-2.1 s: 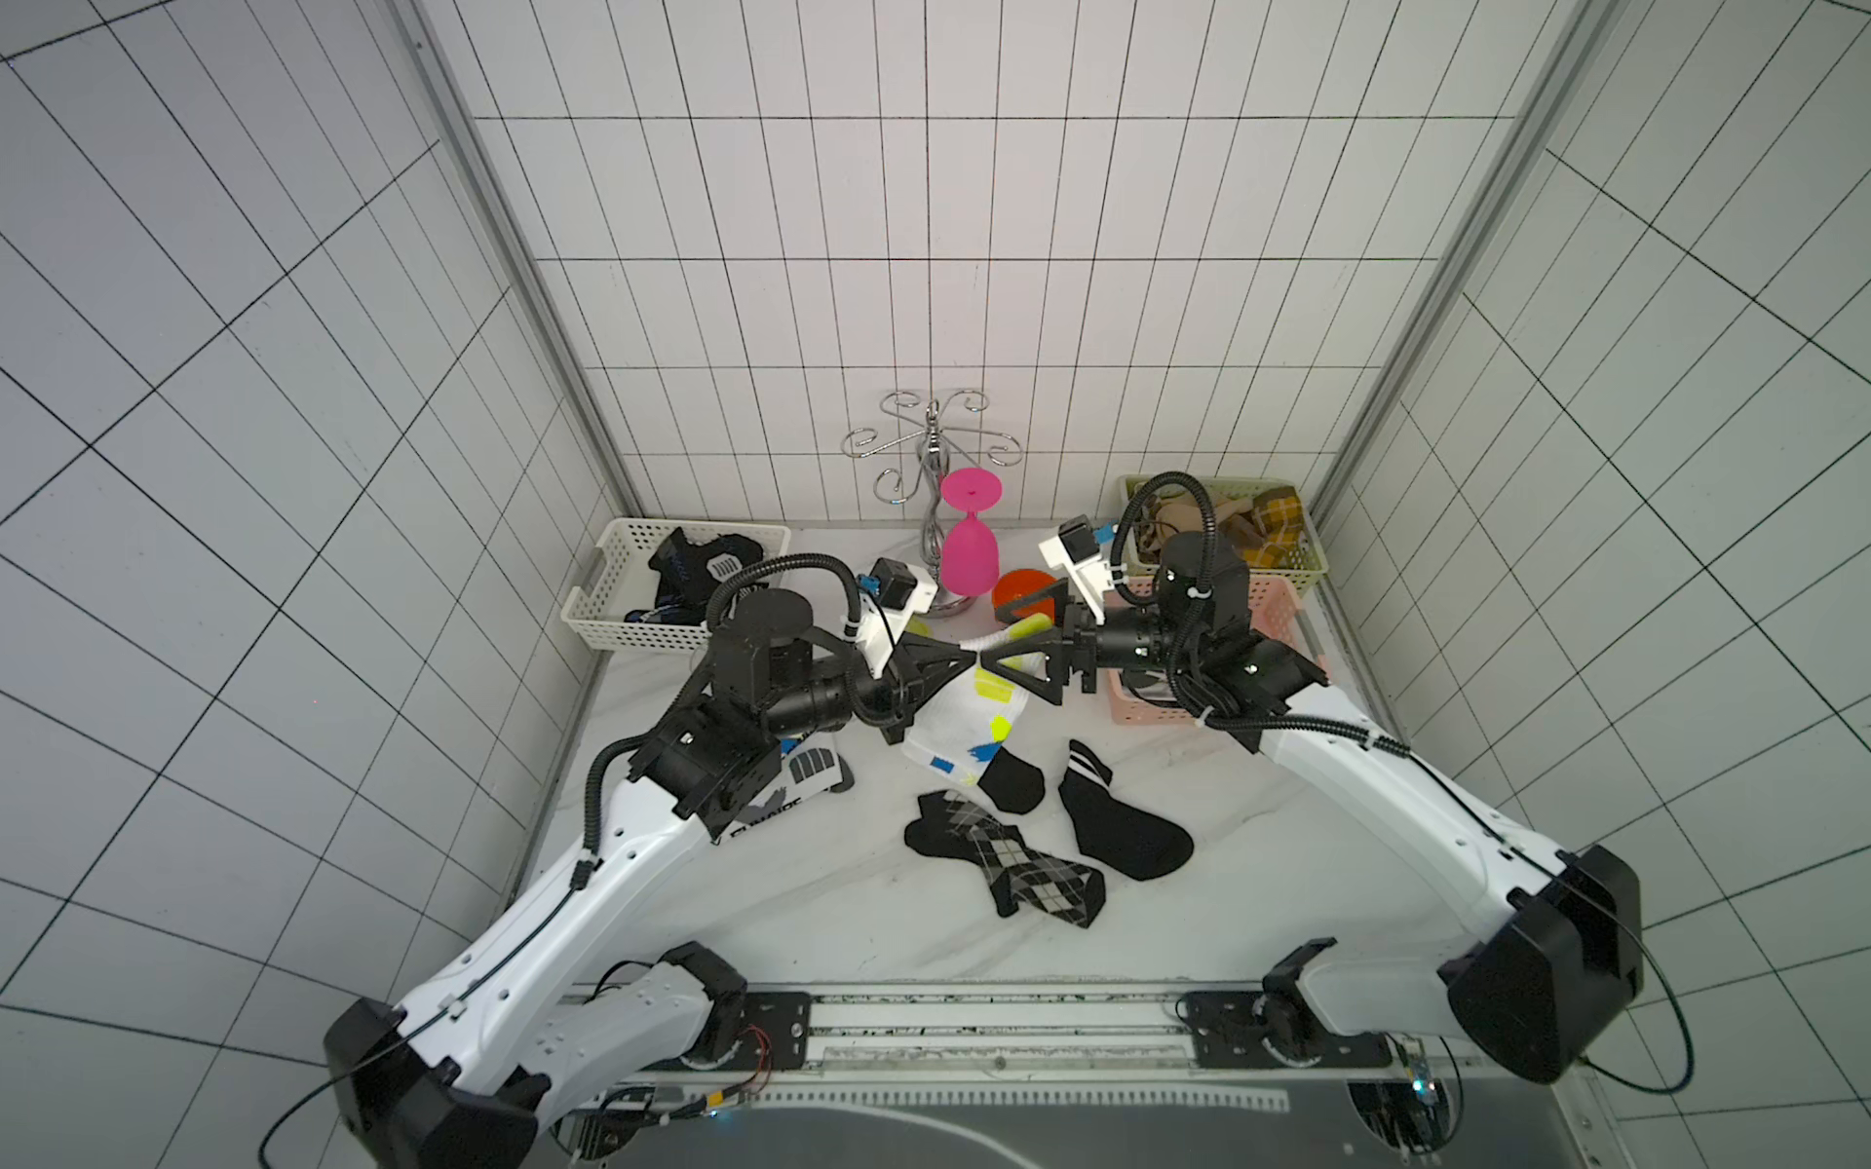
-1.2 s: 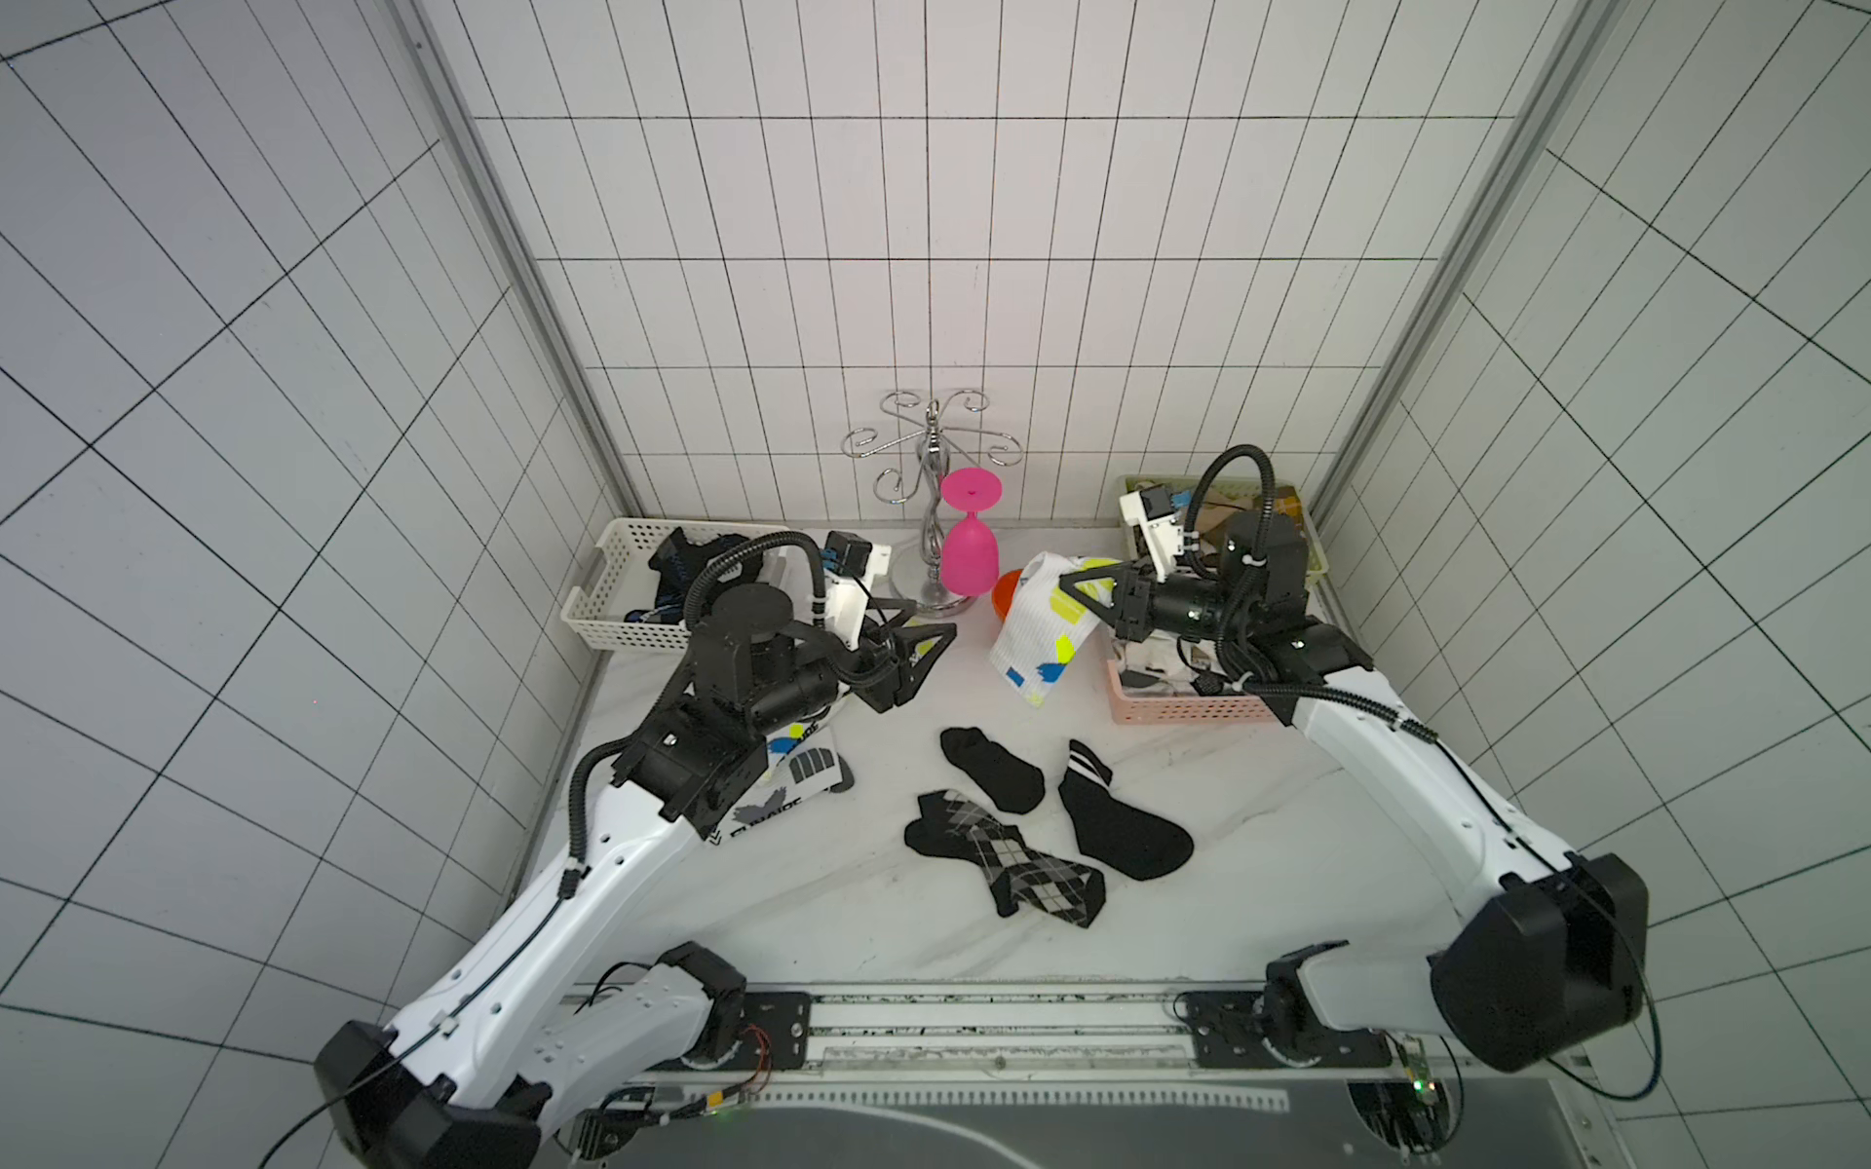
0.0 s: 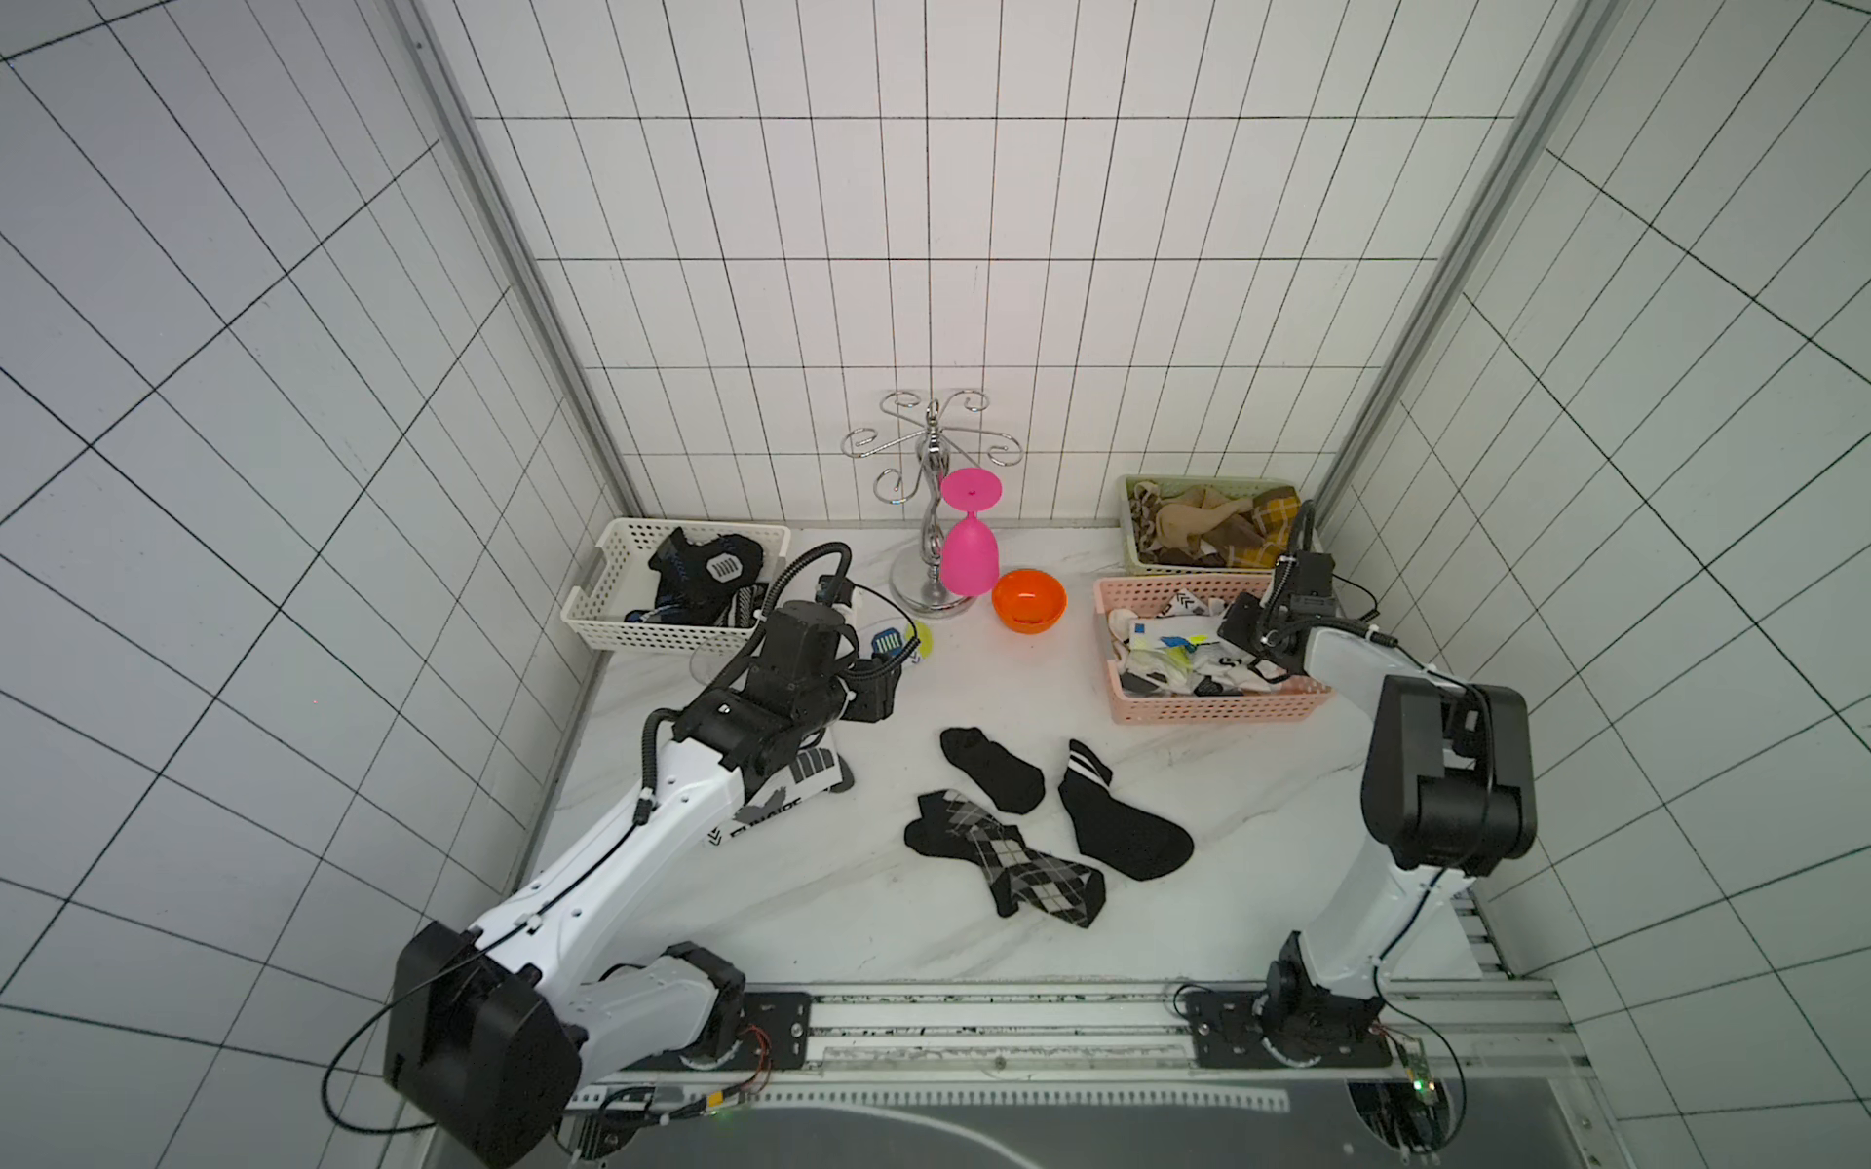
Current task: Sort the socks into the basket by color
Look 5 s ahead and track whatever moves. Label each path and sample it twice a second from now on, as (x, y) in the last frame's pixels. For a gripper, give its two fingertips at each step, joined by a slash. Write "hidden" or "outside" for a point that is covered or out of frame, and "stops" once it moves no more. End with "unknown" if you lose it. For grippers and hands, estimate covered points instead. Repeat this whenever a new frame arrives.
white sock with blue stripes and yellow toe: (833, 701) (833, 701) (833, 701) (833, 701) (845, 692) (864, 676) (884, 661) (928, 646) (959, 647) (967, 639) (1011, 596)
left gripper: (874, 655)/(909, 655) (855, 667)/(890, 672) (851, 669)/(886, 675) (857, 673)/(882, 679) (864, 663)/(881, 669) (870, 642)/(883, 650) (877, 622)/(885, 630) (906, 606)/(912, 614) (947, 597)/(951, 608) (965, 594)/(970, 606) (945, 583)/(967, 603)
right gripper: (1222, 620)/(1225, 631) (1207, 605)/(1208, 624) (1188, 572)/(1183, 599) (1178, 560)/(1170, 587) (1153, 558)/(1139, 583) (1116, 558)/(1093, 581) (1079, 558)/(1047, 579) (1021, 578)/(996, 607) (980, 588)/(964, 632) (979, 595)/(971, 622) (1019, 567)/(1016, 575)

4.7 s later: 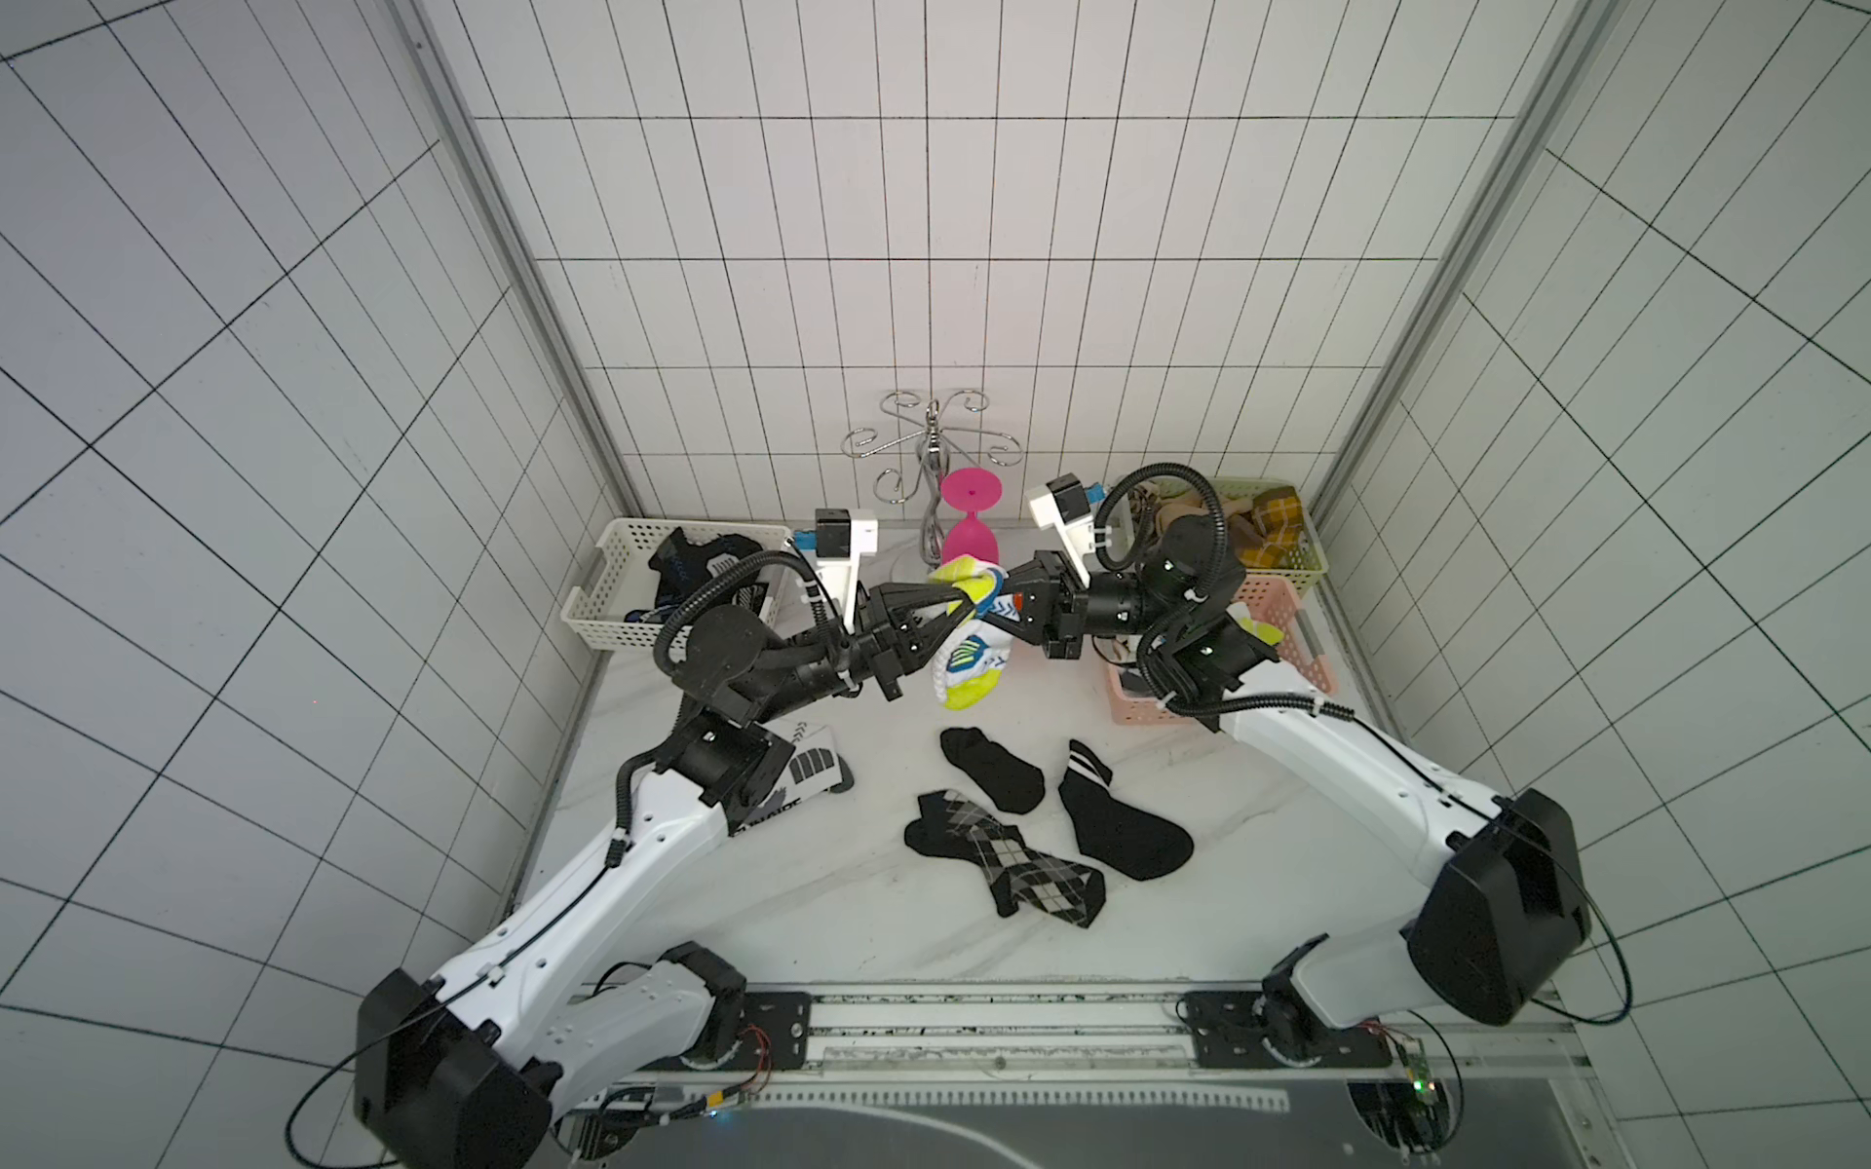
white sock with blue stripes and yellow toe: (971, 631) (1038, 573) (1184, 564) (1169, 625) (1162, 644) stops
left gripper: (968, 593)/(973, 605) (930, 576)/(962, 602) (909, 593)/(947, 605) (909, 610)/(952, 622) (904, 621)/(946, 632) (889, 634)/(928, 644) (862, 658)/(898, 665) (837, 724)/(876, 731) (828, 766)/(869, 774) (841, 777)/(857, 783) (867, 731)/(878, 737)
right gripper: (982, 602)/(979, 614) (1044, 544)/(1041, 549) (1190, 520)/(1190, 529) (1178, 593)/(1178, 602) (1171, 620)/(1171, 628) (1172, 604)/(1165, 624) (1175, 573)/(1159, 599) (1129, 568)/(1112, 591) (1118, 572)/(1100, 593) (1114, 573)/(1096, 593) (1103, 570)/(1077, 591)

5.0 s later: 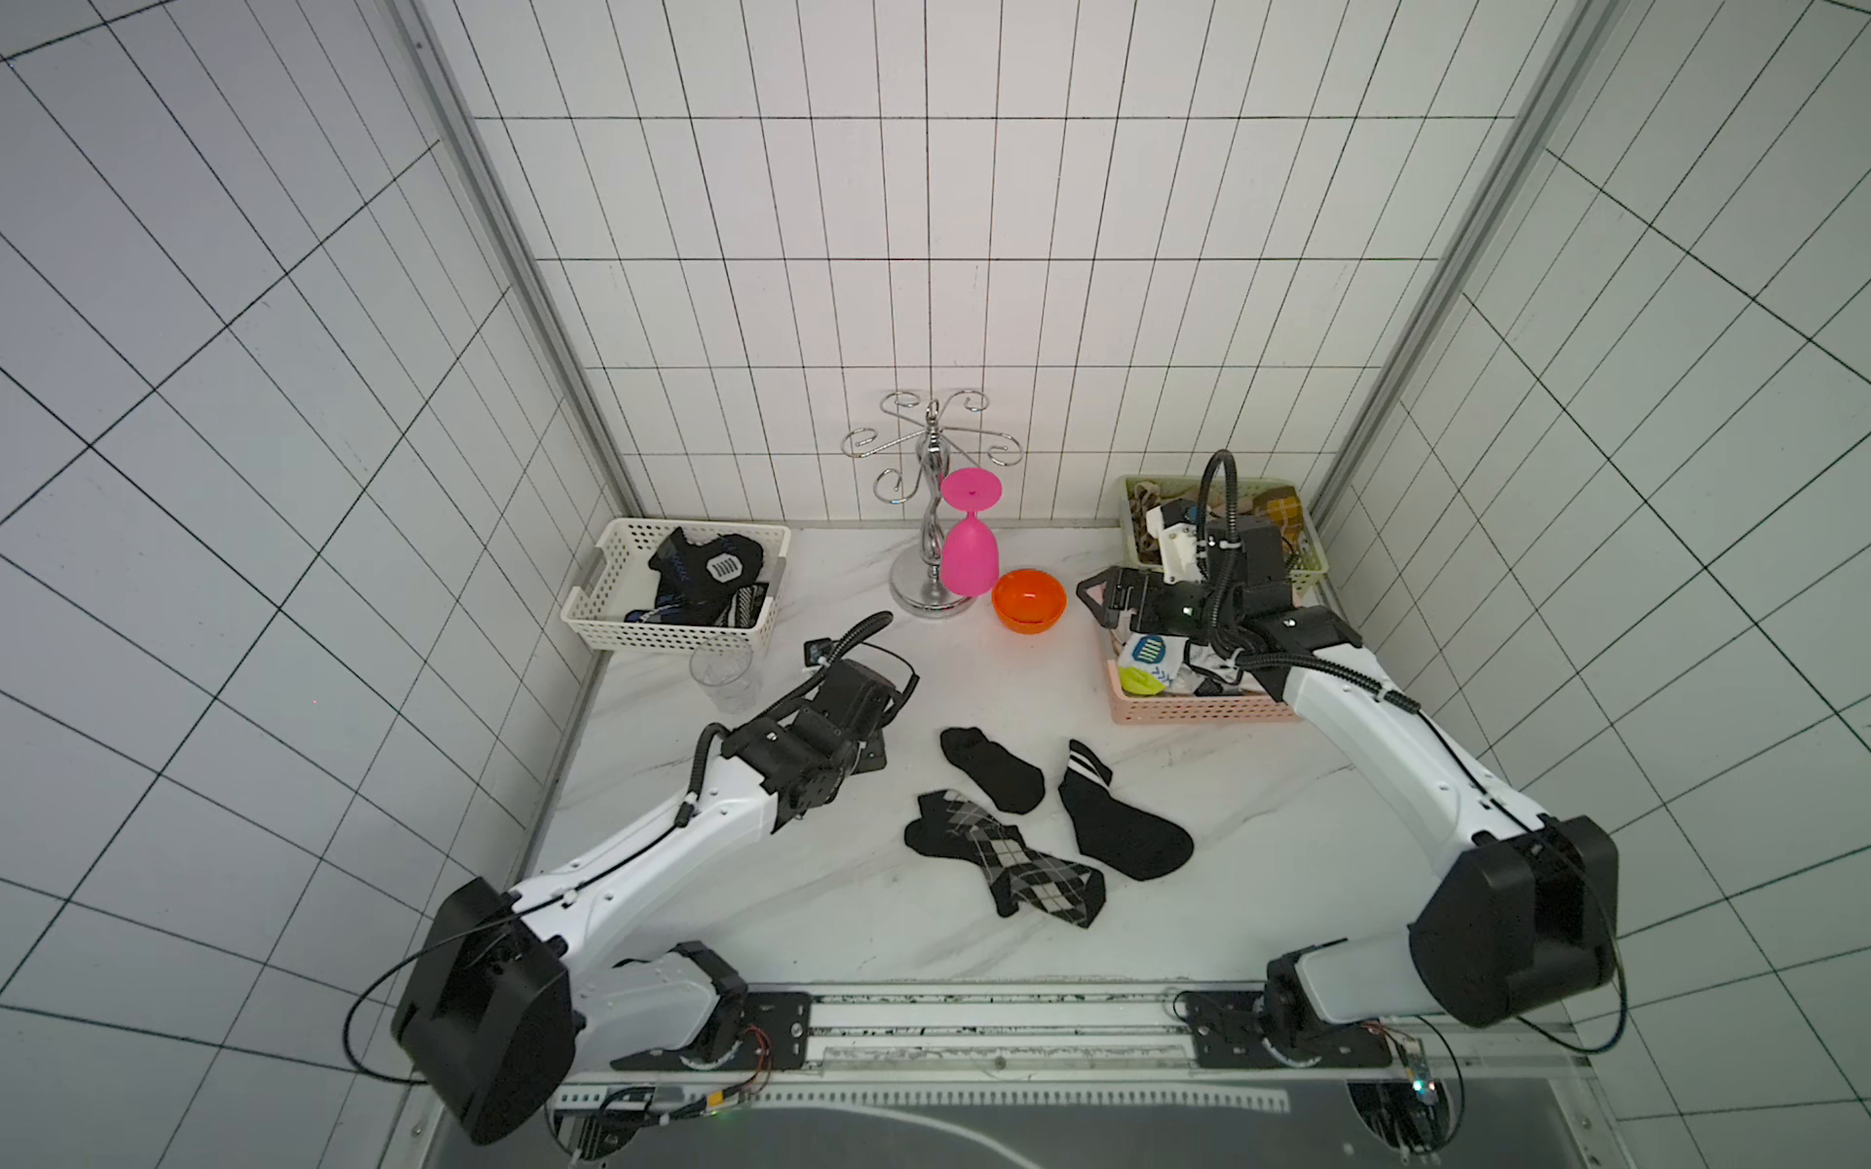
white and grey sock: hidden (906, 646) (939, 636) (973, 625) (984, 622) (1053, 603) (1130, 583) (1150, 576) (1158, 582) (1172, 608) (1185, 634)
left gripper: (868, 728)/(880, 734) (920, 666)/(929, 674) (953, 655)/(959, 664) (999, 671)/(1005, 680) (1004, 661)/(1019, 679) (954, 642)/(992, 669) (924, 640)/(964, 657) (911, 644)/(951, 659) (916, 649)/(957, 664) (924, 656)/(965, 670) (931, 663)/(972, 677)
right gripper: (1102, 570)/(1076, 590) (1048, 596)/(1011, 624) (1005, 613)/(977, 650) (992, 617)/(975, 648) (986, 619)/(981, 632) (1063, 571)/(1061, 580) (1137, 543)/(1137, 552) (1160, 531)/(1160, 539) (1174, 542)/(1174, 551) (1197, 576)/(1197, 586) (1219, 609)/(1219, 621)

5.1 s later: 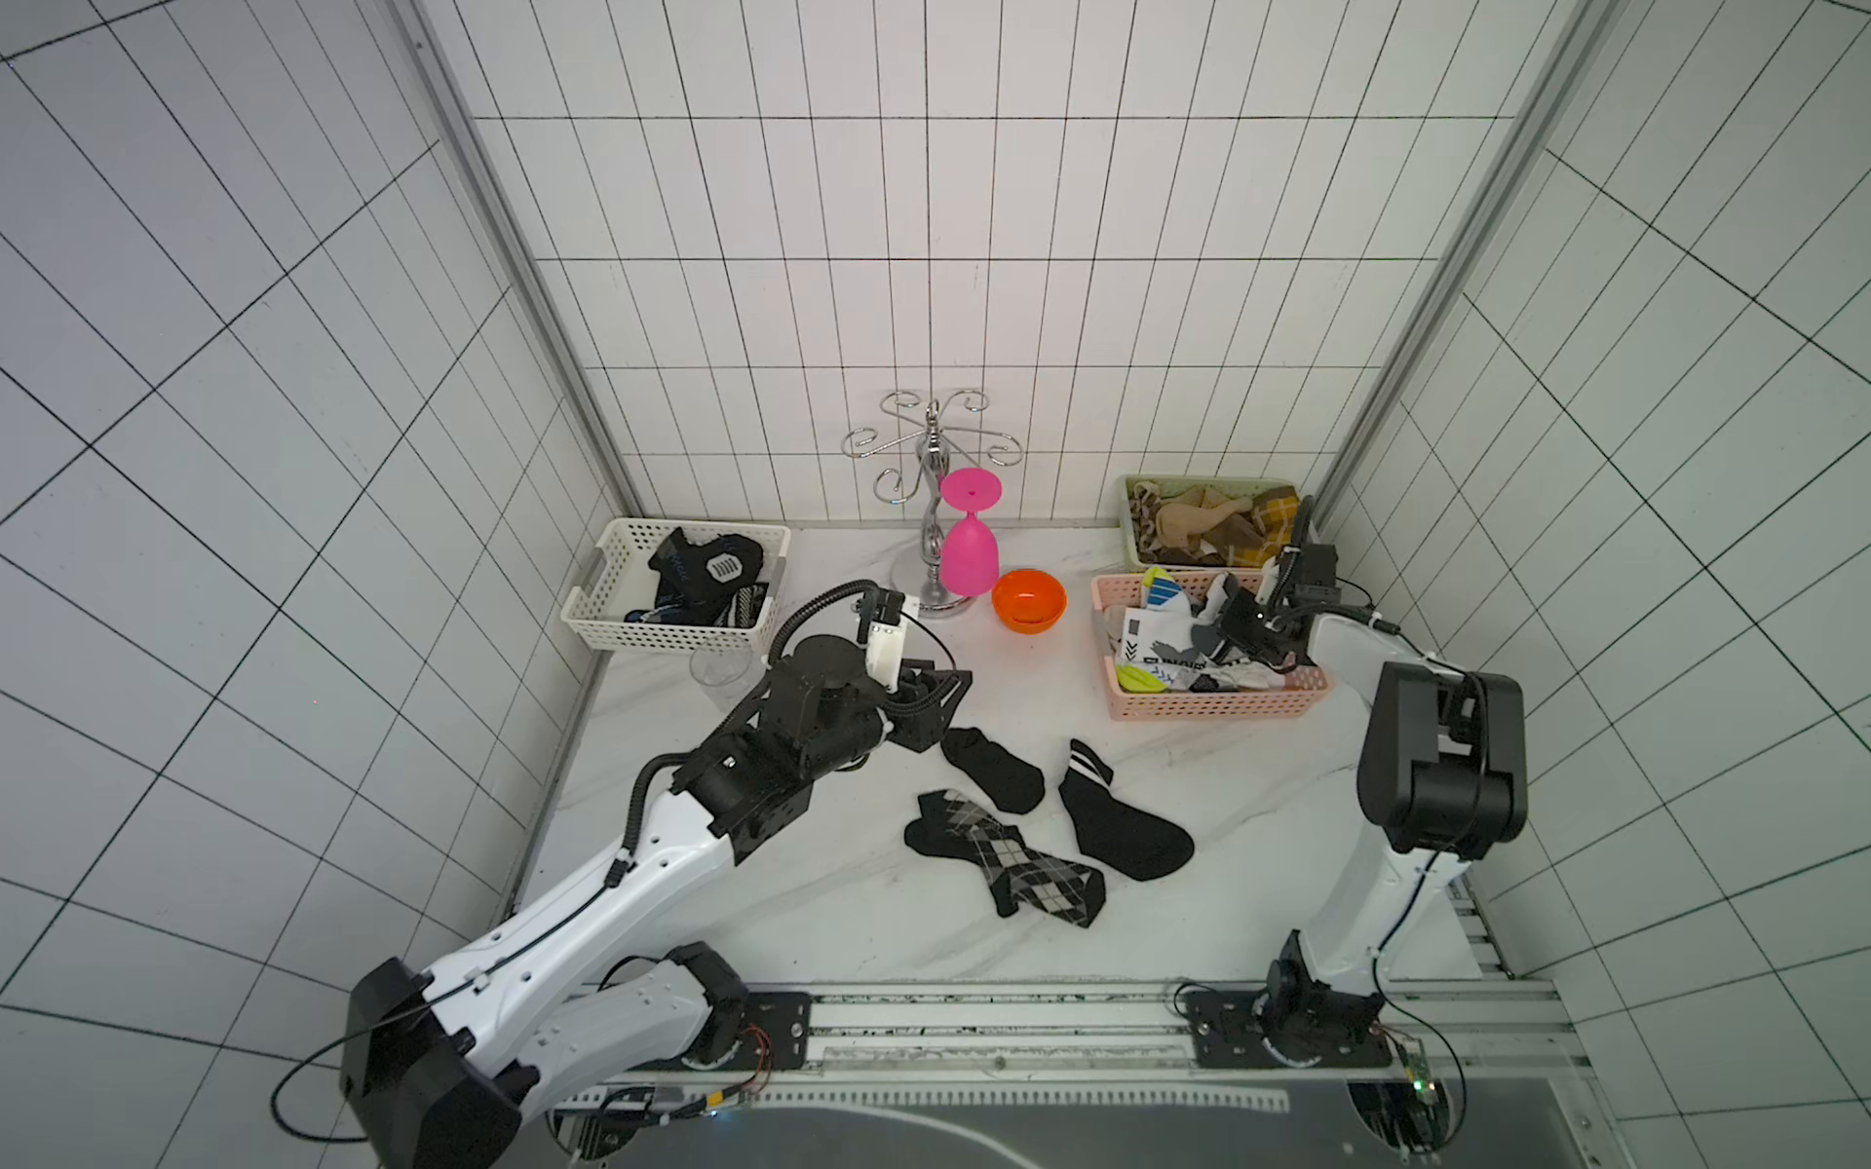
black ankle sock: (991, 769) (991, 769) (991, 769) (991, 769) (994, 770) (996, 760) (955, 685) (827, 573) (740, 573) (670, 573) (672, 571)
left gripper: (933, 663)/(973, 678) (933, 676)/(971, 688) (940, 697)/(978, 708) (961, 737)/(1000, 758) (977, 765)/(1009, 785) (985, 760)/(996, 769) (953, 674)/(962, 682) (819, 565)/(829, 570) (736, 568)/(752, 573) (678, 568)/(700, 573) (722, 556)/(752, 561)
right gripper: (1222, 614)/(1222, 625) (1193, 592)/(1183, 618) (1194, 562)/(1180, 593) (1166, 544)/(1148, 573) (1160, 544)/(1139, 571) (1145, 544)/(1124, 566) (1139, 544)/(1118, 565) (1132, 549)/(1109, 569) (1122, 559)/(1099, 581) (1113, 568)/(1090, 591) (1110, 572)/(1085, 596)

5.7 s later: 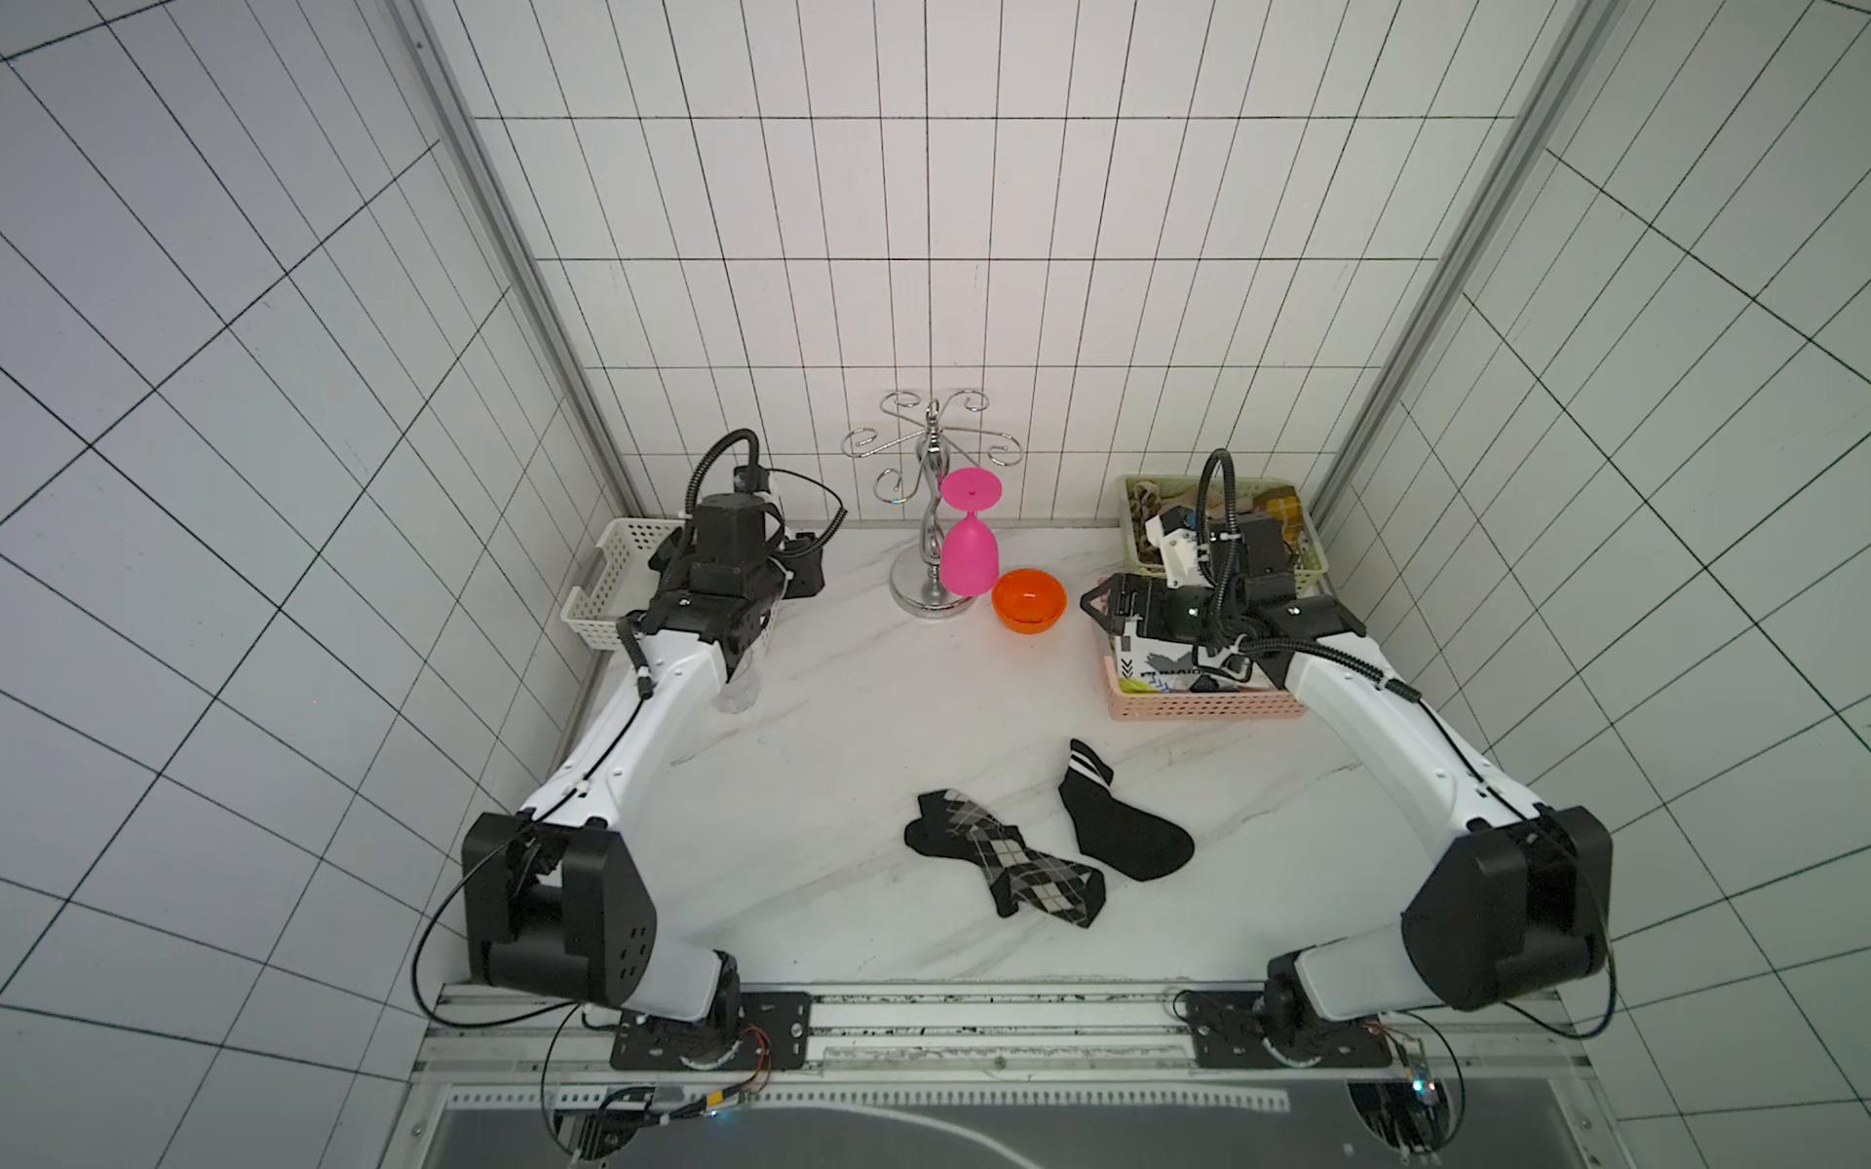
black sock with white stripes: (1120, 818) (1120, 818) (1120, 818) (1117, 821) (1113, 825) (1103, 822) (1088, 812) (1092, 809) (1075, 791) (981, 732) (816, 634)
left gripper: (784, 541)/(824, 544) (929, 686)/(965, 700) (1052, 767)/(1082, 797) (1075, 790)/(1098, 814) (1074, 802)/(1090, 817) (1072, 795)/(1088, 808) (1070, 769)/(1096, 791) (1071, 784)/(1092, 801) (1059, 774)/(1069, 783) (974, 711)/(983, 719) (813, 612)/(823, 619)
right gripper: (1105, 579)/(1079, 602) (1091, 613)/(1064, 638) (1116, 620)/(1094, 646) (1130, 617)/(1110, 643) stops

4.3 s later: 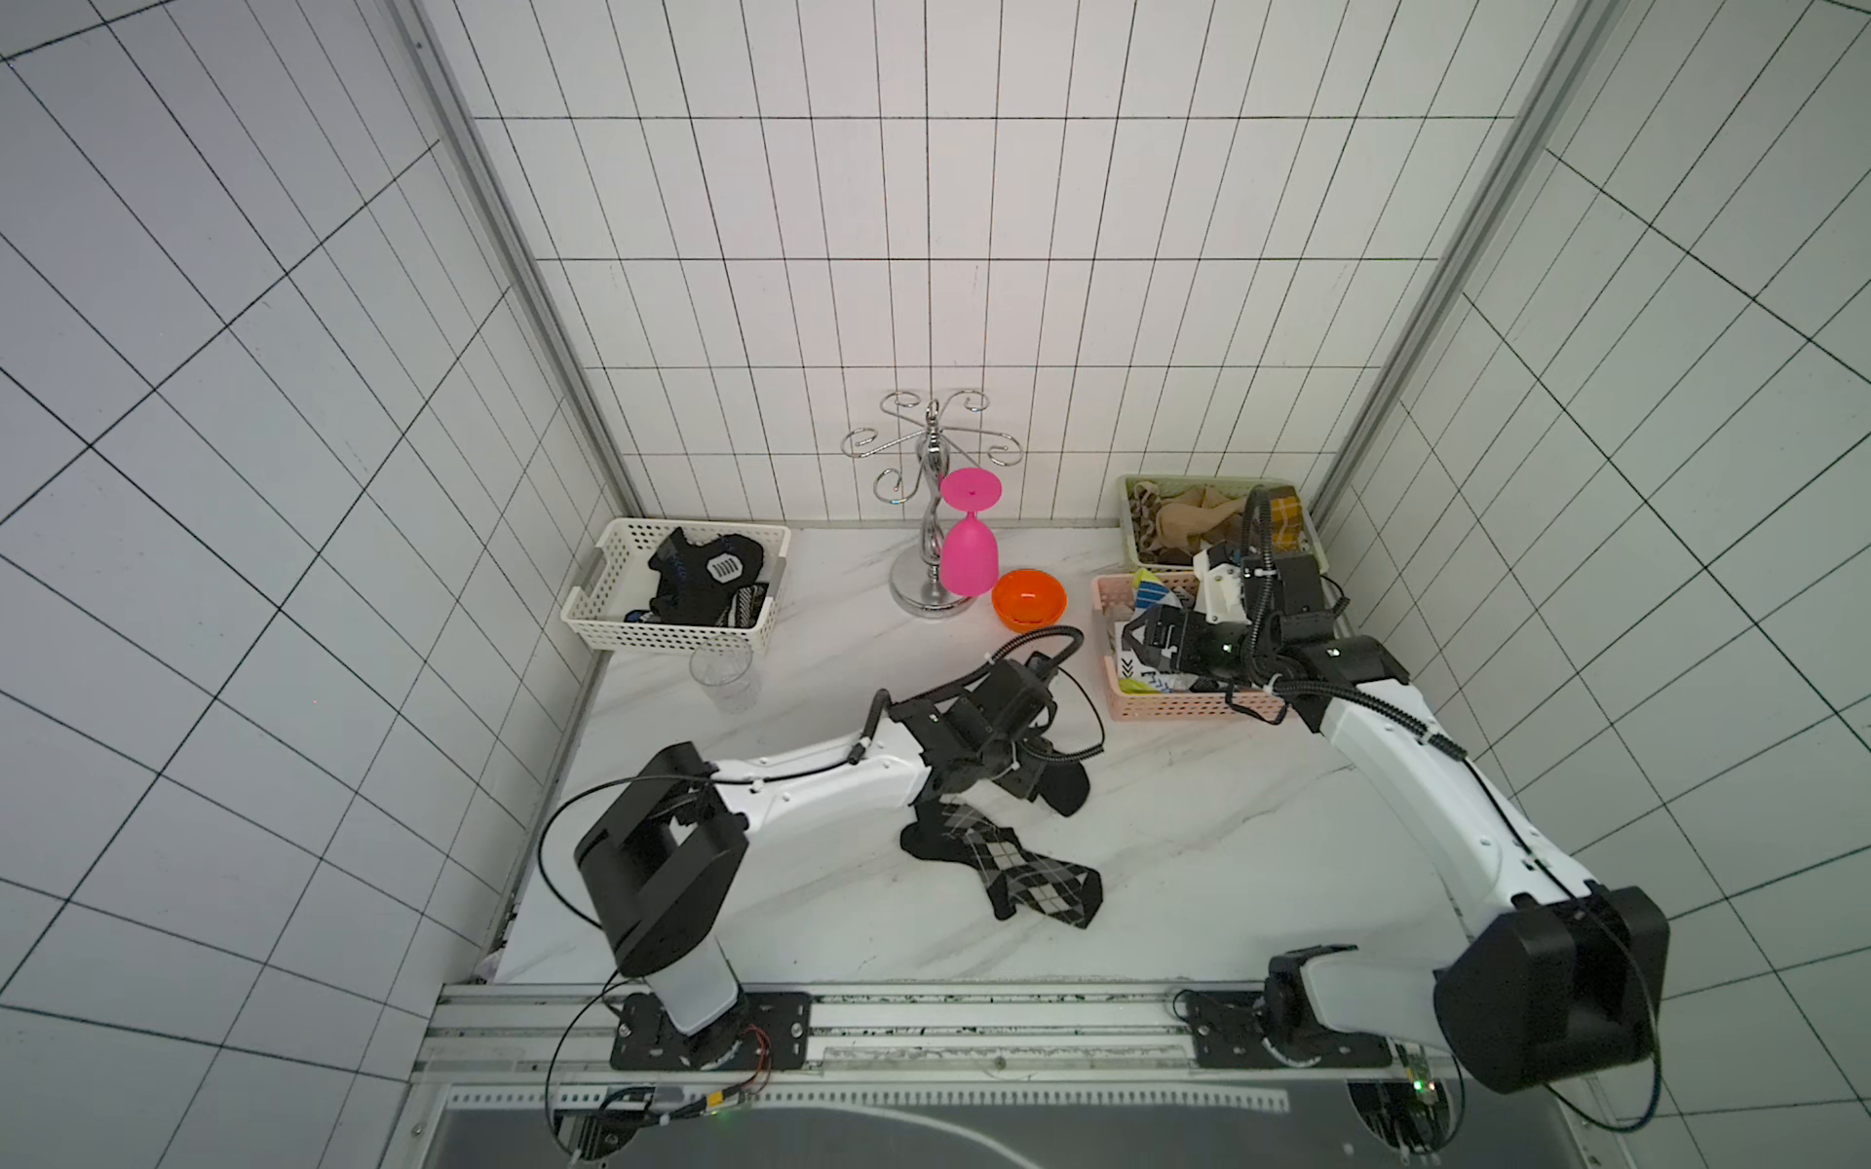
black sock with white stripes: (1047, 772) (882, 673) (717, 575) (640, 555) stops
black and grey argyle sock: (1017, 862) (1017, 862) (1017, 862) (1017, 862) (1017, 862) (1017, 862) (1017, 862) (1017, 862) (1012, 851) (970, 765) (951, 689)
left gripper: (1038, 751)/(1047, 760) (877, 651)/(887, 659) (716, 552)/(728, 558) (634, 544)/(649, 547) (623, 555)/(672, 555) (620, 517)/(672, 520) (756, 532)/(796, 534) (784, 630)/(823, 633) (779, 665)/(820, 666) (836, 681)/(875, 688) (895, 693)/(937, 714)
right gripper: (1143, 611)/(1123, 637) (1138, 609)/(1116, 634) (1132, 608)/(1109, 632) (1117, 620)/(1093, 646) (1105, 631)/(1082, 658) (1096, 622)/(1070, 652) (1037, 692)/(1019, 722) (957, 808)/(974, 835) (966, 809)/(974, 820) (955, 739)/(959, 748) (953, 665)/(954, 674)

